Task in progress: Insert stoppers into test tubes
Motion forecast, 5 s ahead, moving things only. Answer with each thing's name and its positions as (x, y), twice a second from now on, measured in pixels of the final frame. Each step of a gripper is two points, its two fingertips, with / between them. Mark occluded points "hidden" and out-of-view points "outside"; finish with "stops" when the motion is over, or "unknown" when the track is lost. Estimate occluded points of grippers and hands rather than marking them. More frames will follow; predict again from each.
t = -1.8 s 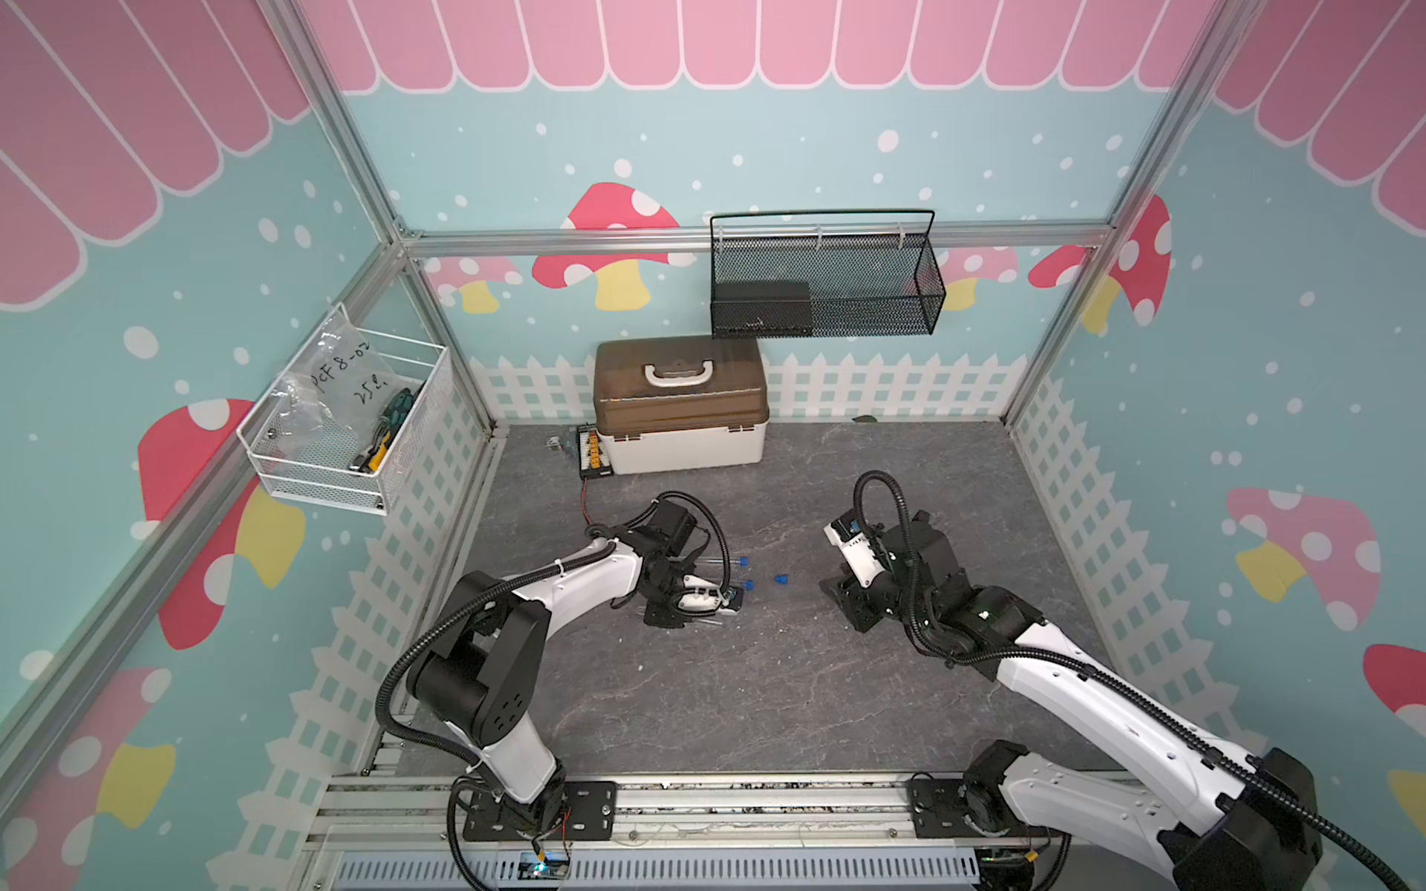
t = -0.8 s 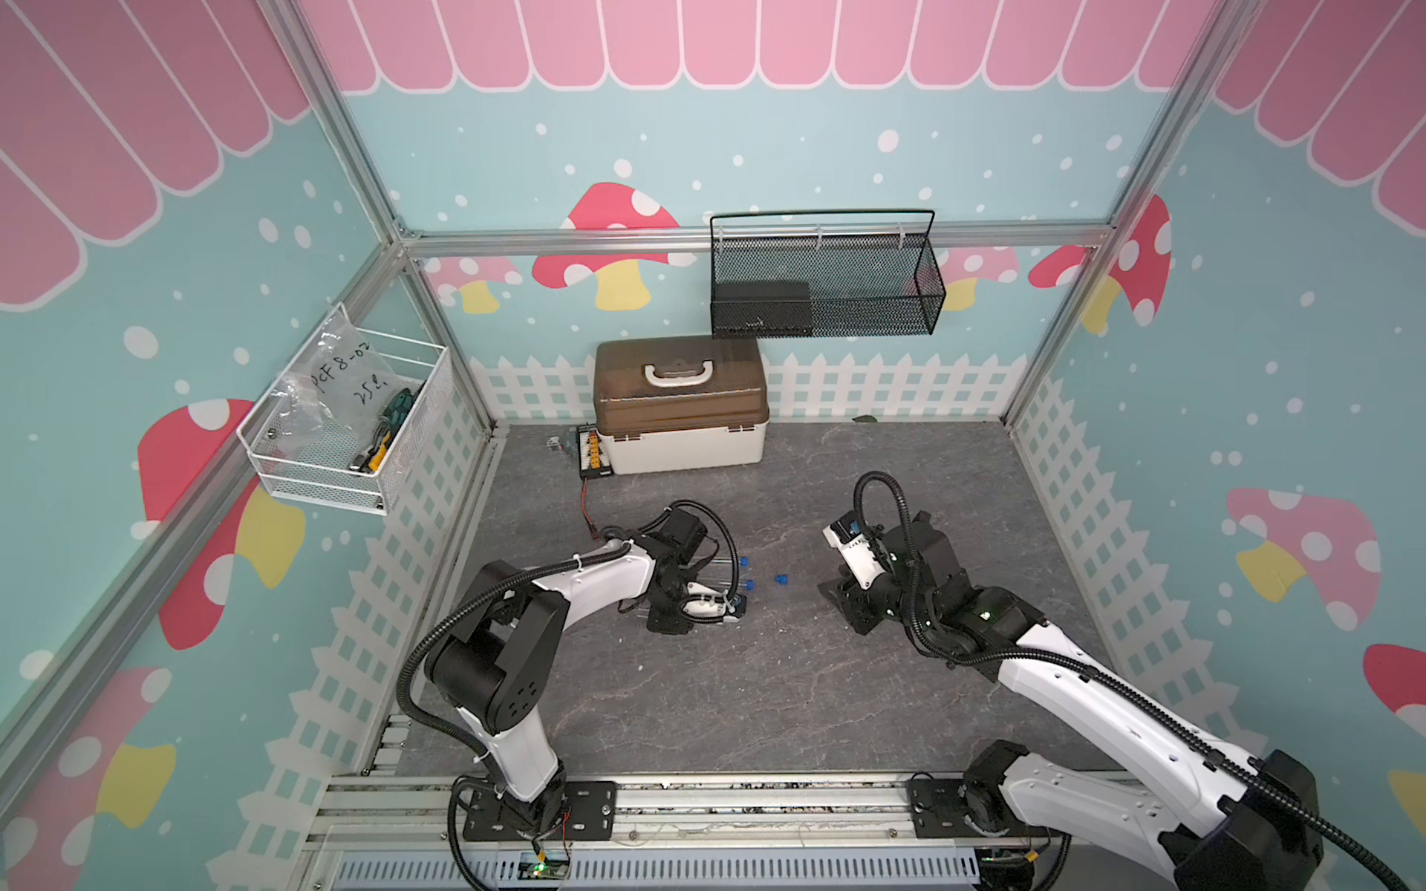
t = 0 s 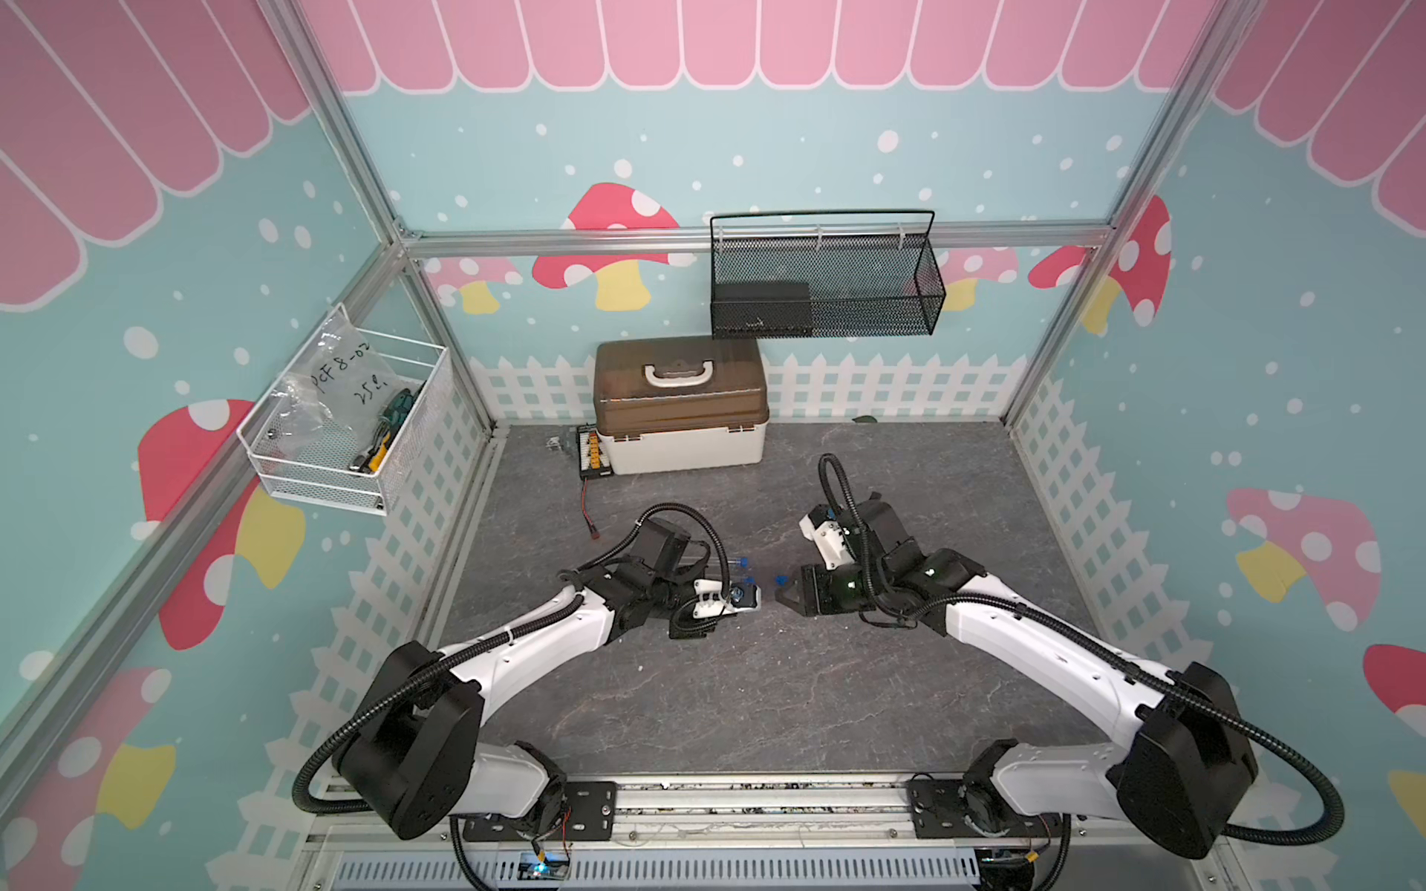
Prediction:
clear test tube: (729, 606) (738, 601) (738, 601) (738, 601) (737, 602) (735, 603) (733, 603) (727, 591) (720, 575) stops
robot's left gripper: (732, 605)/(732, 611) (746, 602)/(746, 609) (747, 602)/(747, 609) (747, 600)/(747, 610) (742, 596)/(743, 614) (740, 598)/(742, 612) (739, 601)/(740, 610) (731, 599)/(732, 607) (709, 580)/(712, 587) stops
robot's right gripper: (777, 595)/(800, 594) (758, 603)/(775, 605) (754, 600)/(763, 602) (755, 601)/(760, 602) (752, 602)/(755, 603) (751, 603)/(754, 603) (751, 601)/(754, 602) (752, 586)/(768, 588) (799, 567)/(814, 543) (786, 574)/(788, 551) (785, 587)/(785, 570)

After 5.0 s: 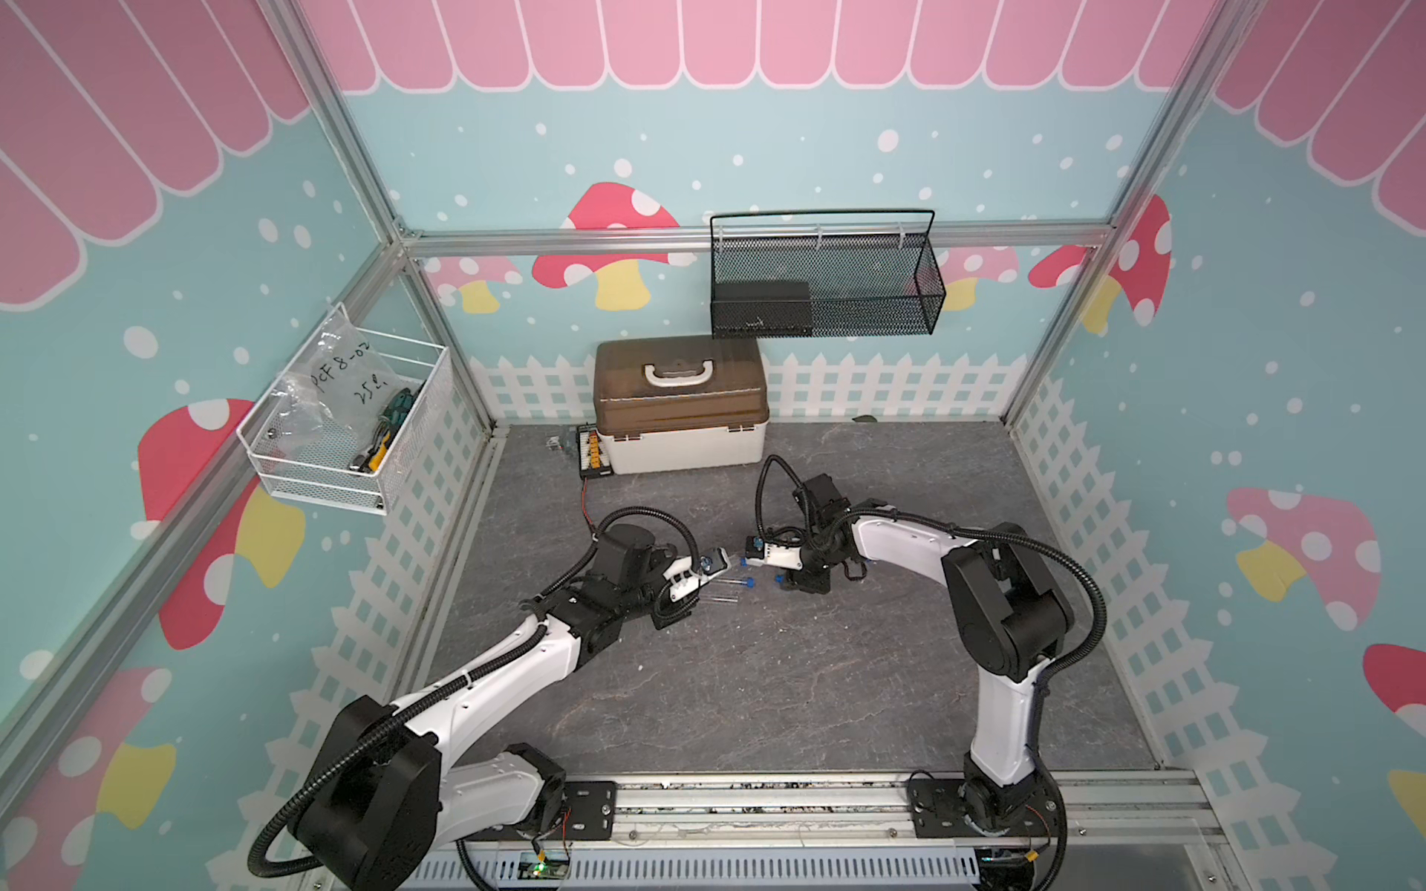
clear test tube: (715, 568) (715, 568) (715, 568) (716, 571) (720, 584) (724, 597) stops
blue stopper: (780, 579) (780, 579) (781, 579) (783, 582) (785, 591) (787, 601) (785, 608) (771, 610) stops
robot's left gripper: (701, 572)/(704, 580) (700, 572)/(703, 580) (700, 572)/(703, 580) (700, 572)/(703, 580) (700, 572)/(703, 580) (707, 588)/(709, 596) (713, 601)/(714, 609) stops
robot's right gripper: (785, 588)/(785, 570) (786, 587)/(787, 576) (786, 587)/(786, 576) (785, 583)/(785, 575) (785, 580)/(785, 576) (794, 586)/(794, 583) (789, 611)/(790, 608) (770, 613)/(771, 610) stops

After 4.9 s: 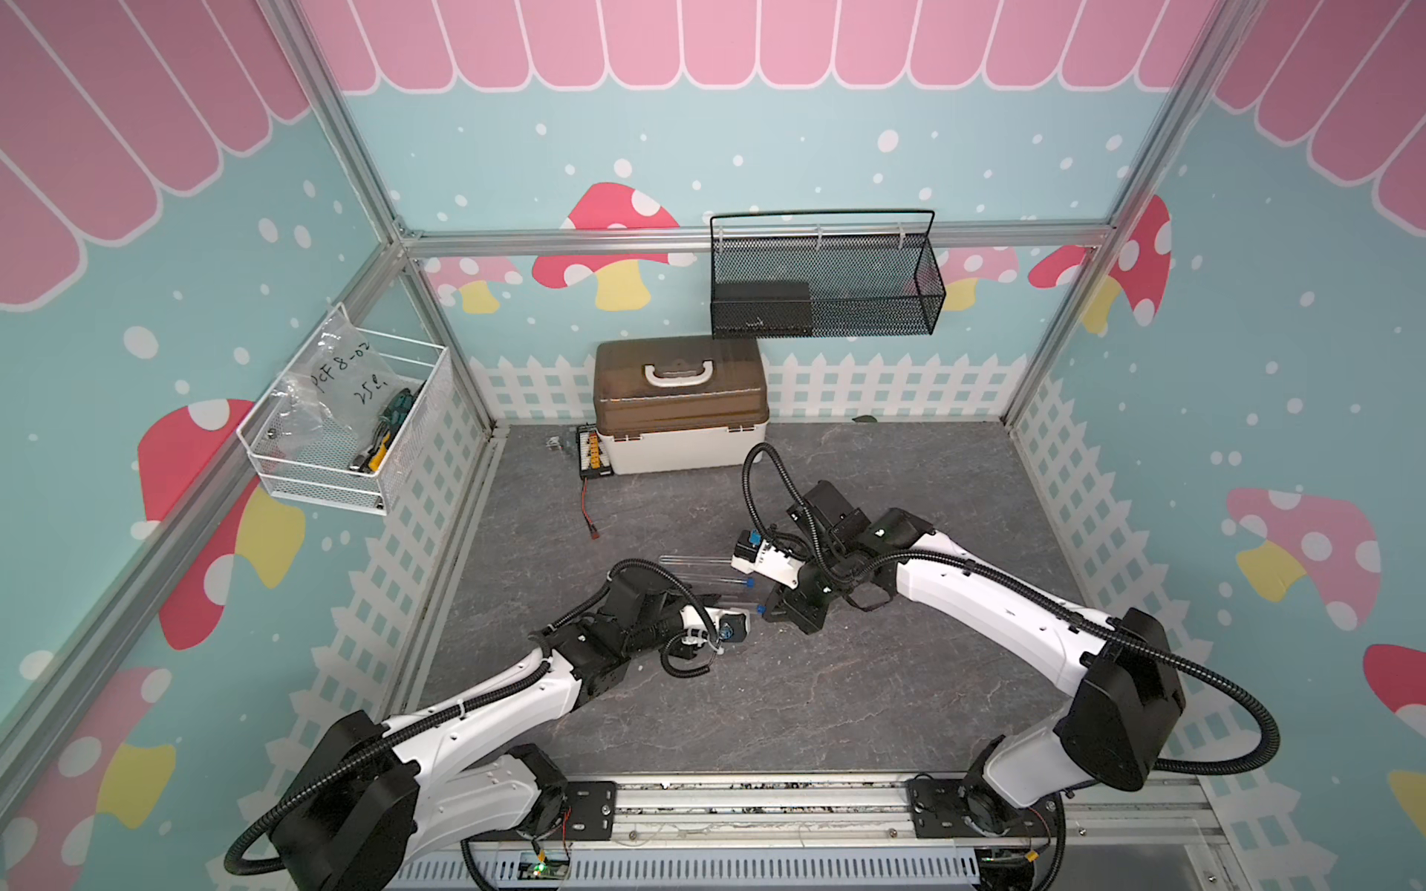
clear test tube: (722, 604) (720, 607) (718, 605) (717, 605) (720, 612) (726, 618) (730, 621) (728, 621) (722, 630) (711, 653) (691, 639)
blue stopper: (764, 610) (763, 615) (759, 614) (757, 616) hidden hidden (775, 626) hidden hidden (757, 670) (740, 644)
robot's left gripper: (718, 598)/(718, 606) (718, 599)/(718, 607) (714, 593)/(714, 600) (711, 593)/(711, 600) (717, 608)/(717, 616) (725, 617)/(725, 625) (733, 625)/(733, 634) (728, 615)/(727, 623) (738, 618)/(737, 627) (723, 657)/(722, 665) (695, 638)/(696, 646)
robot's right gripper: (767, 616)/(768, 614) (767, 618)/(768, 616) (763, 616)/(764, 613) (758, 617)/(760, 614) (763, 618)/(764, 615) (768, 626)/(769, 623) (772, 630)/(773, 627) (767, 627)/(767, 624) (750, 627)/(754, 610) (791, 602)/(809, 578) (789, 592)/(808, 575)

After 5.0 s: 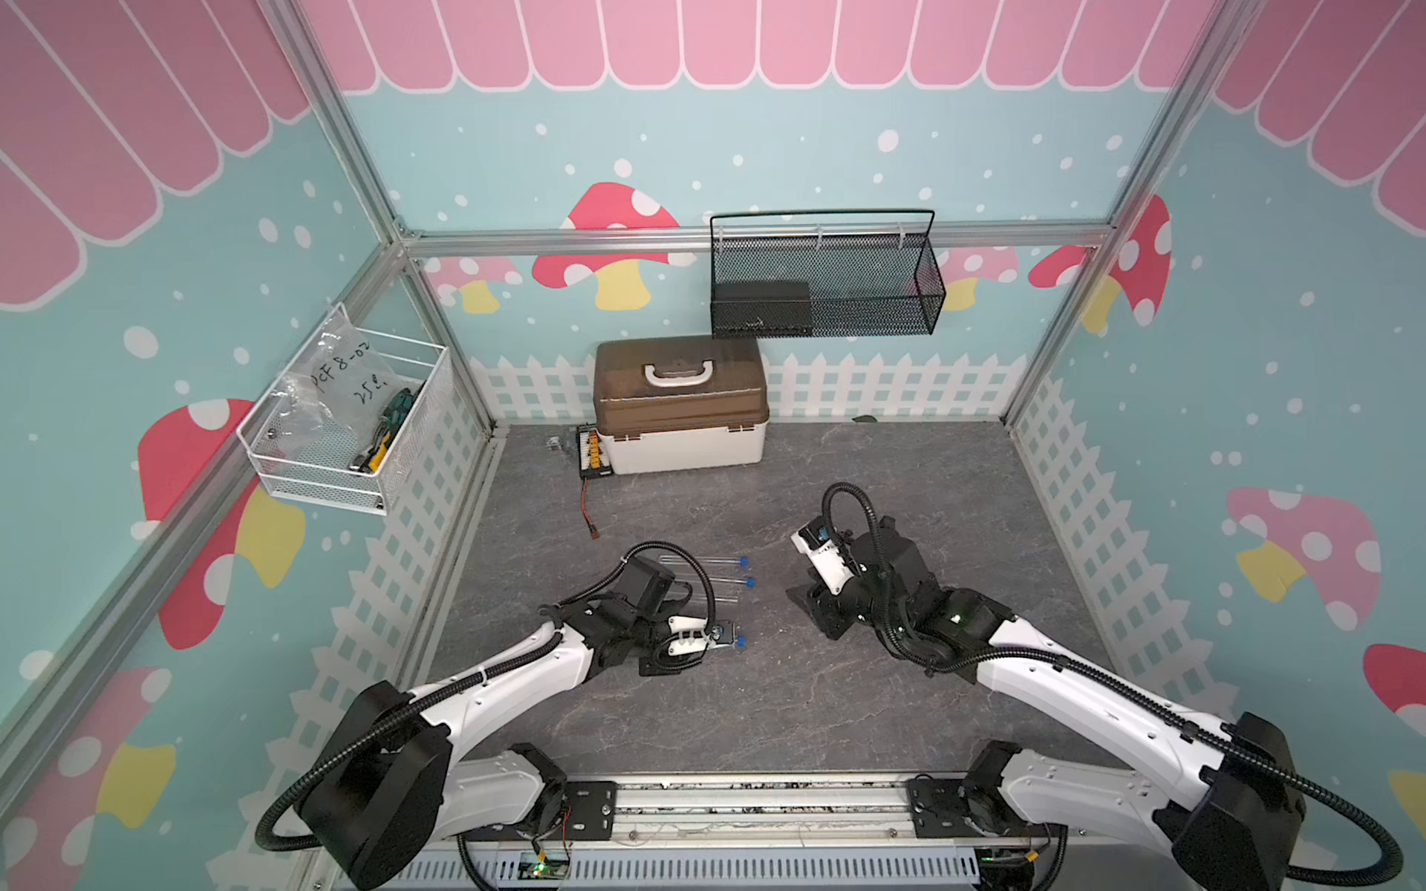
robot's left gripper: (695, 638)/(696, 646) (701, 629)/(702, 637) (701, 640)/(701, 647) (703, 638)/(704, 647) (703, 636)/(703, 650) (710, 602)/(712, 618) (607, 495)/(626, 501) (582, 502)/(601, 503) stops
robot's right gripper: (789, 592)/(808, 575) (789, 583)/(807, 567) (789, 579)/(806, 564) (789, 579)/(807, 564) (791, 580)/(808, 565) (783, 580)/(797, 563) (749, 587)/(755, 565) (722, 602)/(725, 584) (722, 604)/(725, 589) stops

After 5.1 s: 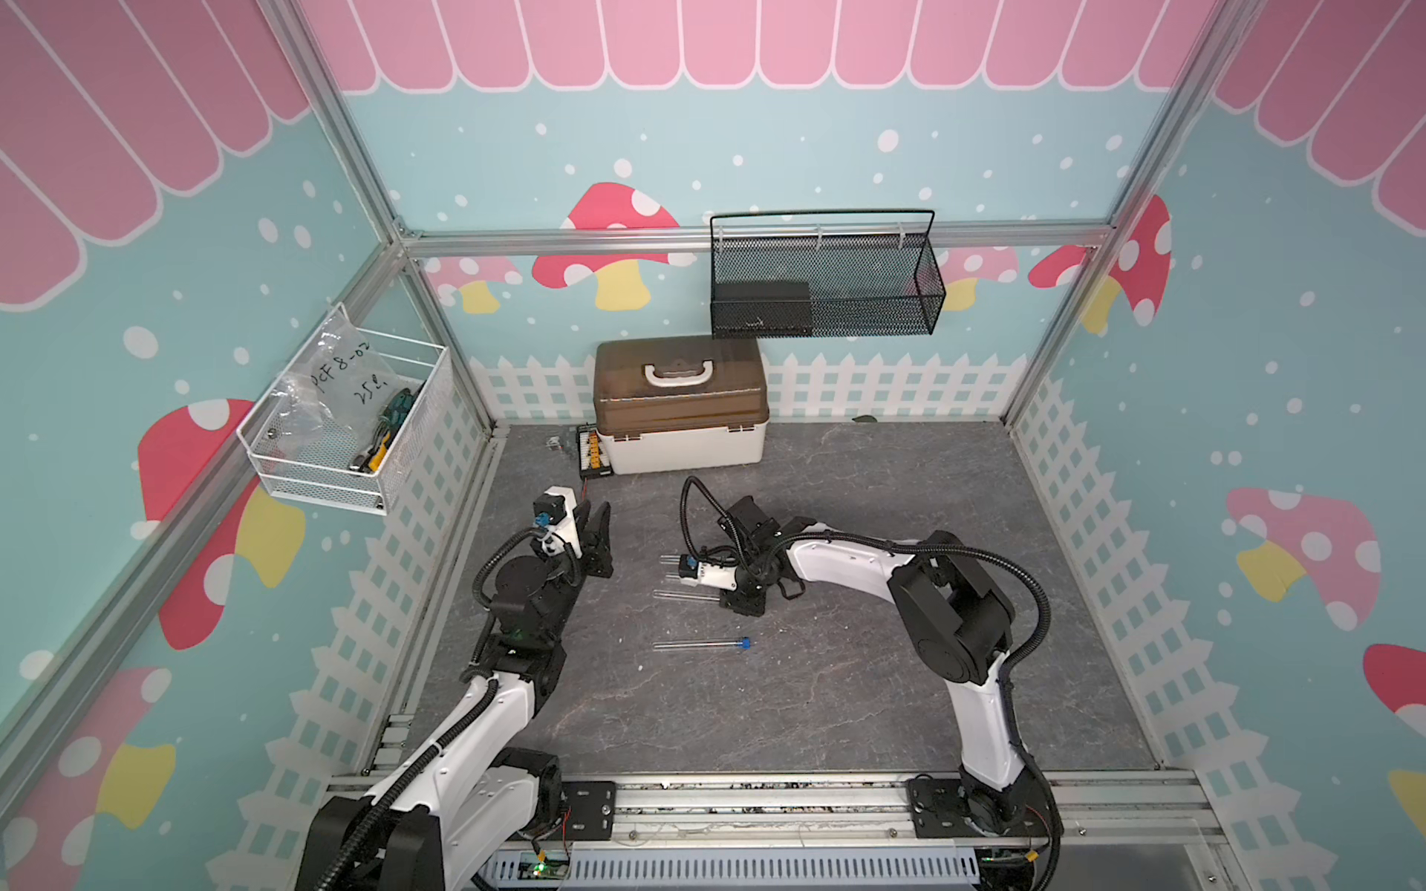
clear test tube: (697, 599) (696, 597) (702, 590) (708, 592) (705, 591) (702, 590) (702, 590) (713, 599) (716, 569) (716, 557) (715, 557)
robot's left gripper: (589, 502)/(606, 505) (620, 518)/(633, 527) (674, 583)/(679, 605) (684, 574)/(685, 600) (696, 580)/(693, 606) (701, 578)/(698, 592) (702, 579)/(701, 585) (701, 585)/(699, 592) (703, 557)/(706, 565) stops
robot's right gripper: (723, 604)/(724, 599) (724, 603)/(724, 598) (736, 601)/(736, 596) (743, 609)/(744, 605) (738, 609)/(739, 605) (734, 607)/(735, 603) (734, 608)/(736, 604) (725, 582)/(736, 563) (830, 551)/(850, 538) (845, 537)/(868, 532) (859, 564)/(875, 551)

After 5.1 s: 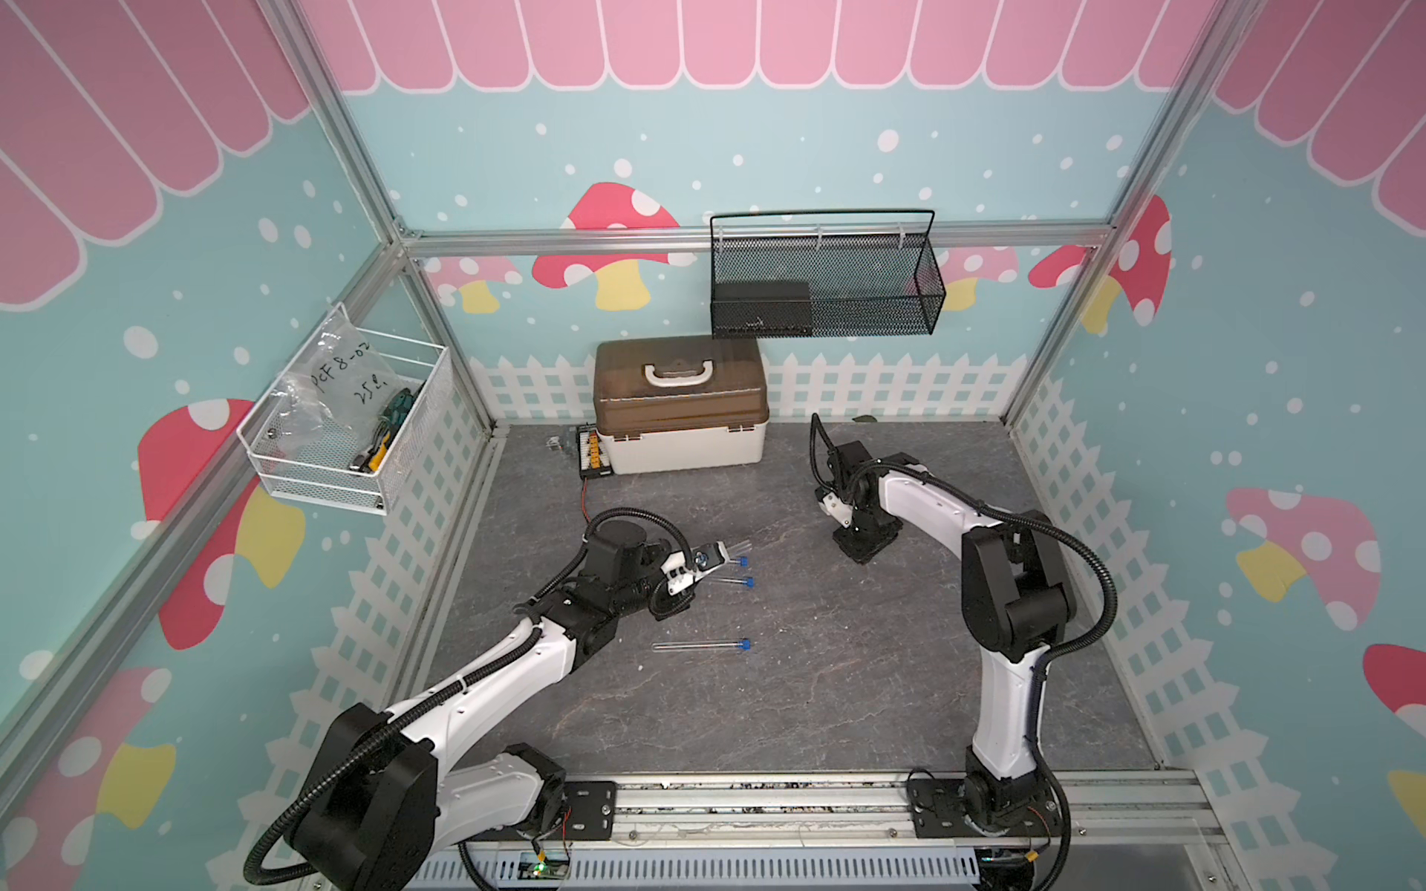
robot's right gripper: (858, 560)/(873, 548) (859, 558)/(872, 547) (861, 558)/(870, 551) (862, 561)/(868, 557) (865, 549)/(869, 547) (838, 586)/(843, 586) (833, 585)/(836, 587) (838, 597)/(842, 599) (833, 604)/(842, 610) (829, 595)/(845, 605) (834, 546)/(850, 538)

